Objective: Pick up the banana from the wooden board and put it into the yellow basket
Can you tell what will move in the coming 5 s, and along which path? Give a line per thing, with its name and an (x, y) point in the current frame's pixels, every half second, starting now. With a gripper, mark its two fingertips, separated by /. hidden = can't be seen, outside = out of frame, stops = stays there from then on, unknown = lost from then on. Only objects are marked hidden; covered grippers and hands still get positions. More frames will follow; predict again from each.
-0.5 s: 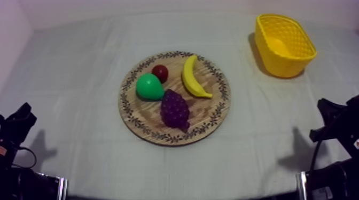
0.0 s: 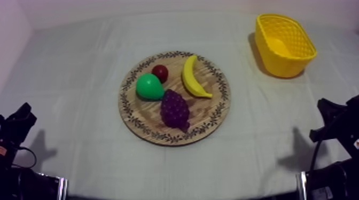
robot's right gripper: (320, 102)/(321, 102) (320, 102)/(321, 102) (320, 102)/(321, 102) (320, 102)/(321, 102) (322, 97)/(322, 97) (326, 63)/(326, 63) (304, 34)/(304, 34) (267, 9)/(267, 8) (227, 15)/(228, 14) (209, 26)/(211, 26) (189, 35)/(226, 24)

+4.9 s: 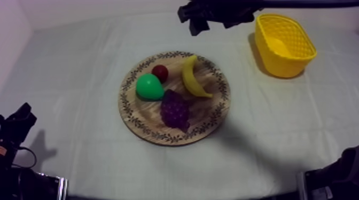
yellow banana: (193, 79) (193, 79) (193, 79) (193, 79) (195, 78) (206, 61) (250, 21) (293, 20) (293, 34) (292, 48) (287, 52)
robot's right gripper: (191, 34)/(224, 24) (184, 49)/(223, 35) (180, 70)/(212, 57) (175, 79)/(201, 68) (180, 80)/(197, 73) (190, 66)/(201, 62) (236, 12)/(248, 11) (281, 10)/(292, 11) (281, 27)/(297, 27) (296, 17)/(308, 18) (327, 25)/(330, 25)

